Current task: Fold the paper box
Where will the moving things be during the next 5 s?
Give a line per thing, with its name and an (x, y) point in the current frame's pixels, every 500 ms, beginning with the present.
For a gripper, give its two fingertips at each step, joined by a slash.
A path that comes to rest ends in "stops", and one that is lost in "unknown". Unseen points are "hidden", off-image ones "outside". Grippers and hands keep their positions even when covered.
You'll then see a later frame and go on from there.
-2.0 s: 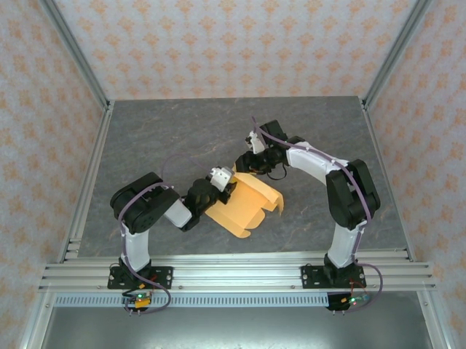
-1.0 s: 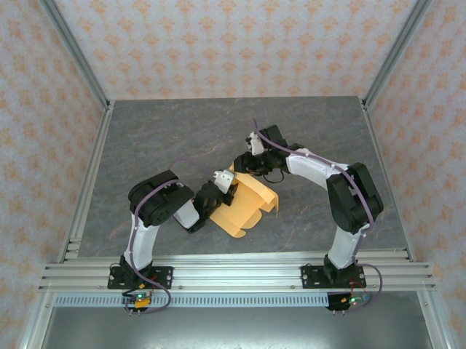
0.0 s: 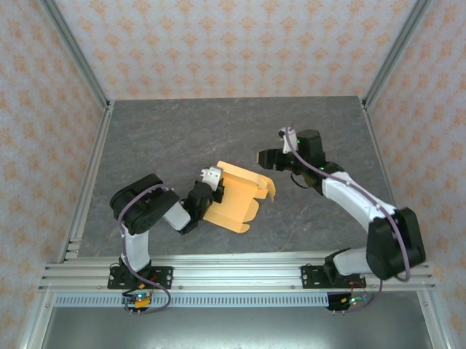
orange paper box: (237, 195) (229, 189) (223, 188) (221, 186) (225, 184) (232, 185) (228, 193) (224, 199) (230, 195) (230, 193) (226, 195)
robot's left gripper: (219, 176)/(219, 176) (212, 170)/(213, 170) (210, 171)/(211, 172) (211, 171)/(212, 172) (209, 171)/(209, 171) (202, 171)/(215, 172) (187, 159)/(208, 156) (199, 166)/(219, 165) (204, 168)/(222, 169) (203, 165)/(221, 166) (179, 144)/(201, 141)
robot's right gripper: (258, 156)/(270, 154) (277, 169)/(291, 165) (257, 176)/(265, 167) (244, 177)/(250, 170) (241, 168)/(249, 164) (247, 163)/(252, 162) (242, 169)/(247, 166) (232, 180)/(237, 175) (236, 169)/(245, 164) (234, 169)/(239, 166) (231, 173)/(234, 170)

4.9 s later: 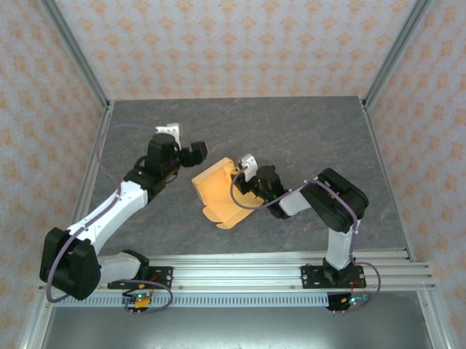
orange paper box: (226, 193) (224, 203) (227, 204) (228, 203) (228, 201) (229, 199) (230, 197) (231, 196) (232, 195) stops
robot's left gripper: (181, 148)/(203, 146) (204, 167)/(221, 166) (214, 172)/(227, 172) (218, 173)/(230, 173) (222, 171)/(233, 170) (224, 171)/(234, 169) (224, 170)/(234, 168) stops
robot's right gripper: (232, 172)/(235, 169) (227, 179)/(230, 176) (225, 183)/(230, 177) (225, 178)/(232, 172) (227, 174)/(230, 171) (234, 170)/(239, 169) (234, 172)/(245, 169) (233, 170)/(241, 167) (238, 168)/(246, 166) (237, 174)/(248, 170) (240, 167)/(250, 164)

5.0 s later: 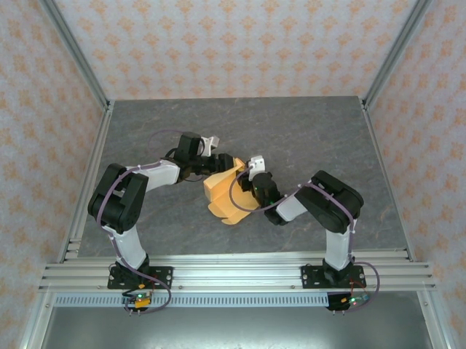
orange paper box: (232, 192) (233, 191) (234, 192) (235, 190) (236, 190) (242, 200) stops
robot's left gripper: (225, 168)/(234, 165) (225, 167)/(234, 164) (226, 169)/(235, 165) (227, 167)/(236, 164) (228, 167)/(237, 164) (225, 172)/(234, 168) (223, 175)/(233, 171) (212, 172)/(224, 167) (196, 169)/(209, 162) (192, 171)/(206, 165) (192, 174)/(206, 168)
robot's right gripper: (240, 167)/(250, 164) (242, 166)/(251, 164) (239, 167)/(247, 165) (242, 167)/(248, 165) (242, 169)/(254, 166) (244, 175)/(256, 169) (245, 170)/(258, 164) (254, 155)/(264, 166) (244, 151)/(260, 171) (239, 164)/(258, 180) (237, 172)/(253, 186)

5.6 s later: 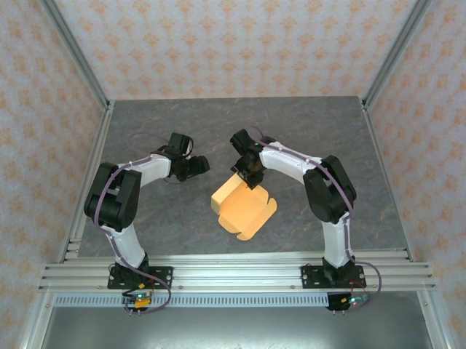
orange paper box: (243, 205) (246, 206) (248, 206) (251, 205) (255, 200) (258, 195) (261, 190) (261, 190) (261, 190) (260, 185) (255, 179)
robot's right gripper: (238, 175)/(248, 185) (254, 165)/(264, 171) (254, 165)/(274, 175) (247, 176)/(262, 186) (258, 173)/(268, 179) (253, 160)/(266, 158) (224, 186)/(239, 174) (233, 177)/(253, 165) (231, 190)/(246, 179) (233, 197)/(239, 185) (233, 203)/(241, 185)

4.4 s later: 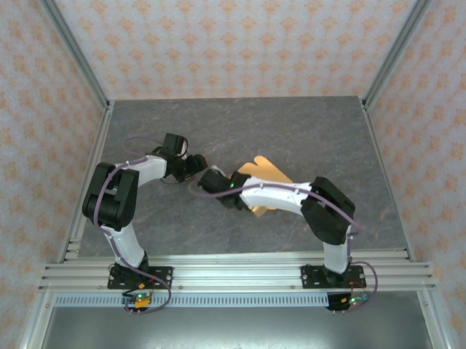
orange paper box: (261, 186) (256, 179) (255, 182) (255, 183) (255, 184) (254, 184) (242, 183) (229, 186) (229, 187) (230, 186) (230, 179)
robot's left gripper: (191, 174)/(204, 167) (190, 174)/(203, 166) (192, 174)/(205, 167) (206, 172)/(220, 168) (220, 175)/(232, 174) (224, 178)/(235, 178) (221, 179)/(233, 180) (193, 174)/(208, 170) (191, 190)/(202, 186) (200, 180)/(211, 176) (207, 169)/(207, 169)
robot's right gripper: (231, 190)/(239, 179) (235, 202)/(240, 186) (229, 205)/(246, 185) (264, 168)/(282, 171) (265, 184)/(277, 190) (269, 194)/(276, 198) (263, 186)/(267, 188) (254, 190)/(258, 190) stops

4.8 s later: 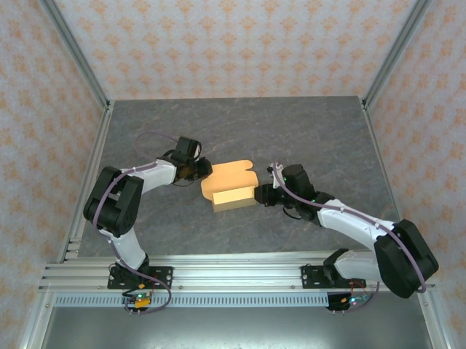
orange paper box: (230, 185) (230, 171) (232, 167) (234, 168) (233, 170) (232, 171) (232, 174) (234, 177) (233, 170) (236, 166) (239, 162)
robot's left gripper: (206, 171)/(209, 170) (204, 162)/(204, 162) (205, 154)/(209, 154) (206, 155)/(210, 156) (191, 159)/(204, 156) (208, 158)/(208, 158) (205, 142)/(205, 142) (213, 154)/(213, 154) (212, 143)/(212, 143) stops
robot's right gripper: (254, 192)/(259, 191) (257, 190)/(268, 190) (271, 171)/(286, 178) (267, 165)/(281, 164) (257, 148)/(271, 147) (259, 149)/(275, 149) (274, 147)/(293, 148) (262, 160)/(277, 156) (258, 164)/(268, 159) (257, 167)/(267, 161) (256, 159)/(262, 155)

